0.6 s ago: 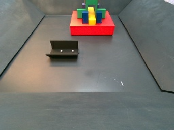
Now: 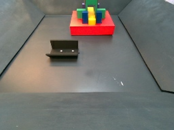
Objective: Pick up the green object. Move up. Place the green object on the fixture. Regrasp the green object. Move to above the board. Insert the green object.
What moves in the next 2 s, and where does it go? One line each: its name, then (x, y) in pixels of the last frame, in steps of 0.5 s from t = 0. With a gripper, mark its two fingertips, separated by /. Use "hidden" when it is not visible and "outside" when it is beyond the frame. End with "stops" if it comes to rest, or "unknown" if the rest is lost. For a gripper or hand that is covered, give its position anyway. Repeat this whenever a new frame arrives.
green arch block: (91, 9) (92, 10) (91, 10) (91, 13) (91, 15)
gripper: (87, 3)/(93, 3) (87, 3)/(94, 3) (87, 4)/(94, 4) (87, 9)/(93, 9) (87, 11)/(93, 11)

